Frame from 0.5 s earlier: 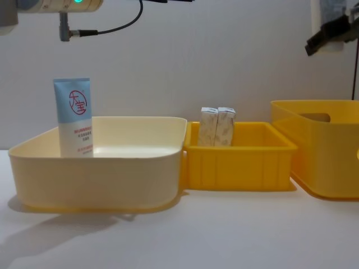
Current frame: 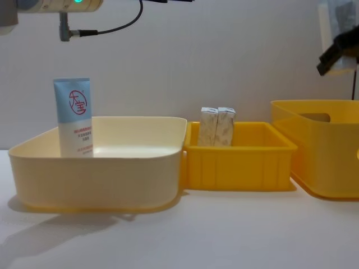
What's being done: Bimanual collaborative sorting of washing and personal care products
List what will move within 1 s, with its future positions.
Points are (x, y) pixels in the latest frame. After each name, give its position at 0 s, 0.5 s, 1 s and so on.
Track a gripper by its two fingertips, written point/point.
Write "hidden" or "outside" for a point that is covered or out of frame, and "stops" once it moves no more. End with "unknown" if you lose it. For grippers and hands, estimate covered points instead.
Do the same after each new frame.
translucent white plastic pack: (338, 36) (356, 72) hidden
right gripper: (320, 72)/(324, 67) (330, 87)/(333, 82) (330, 90)/(334, 85)

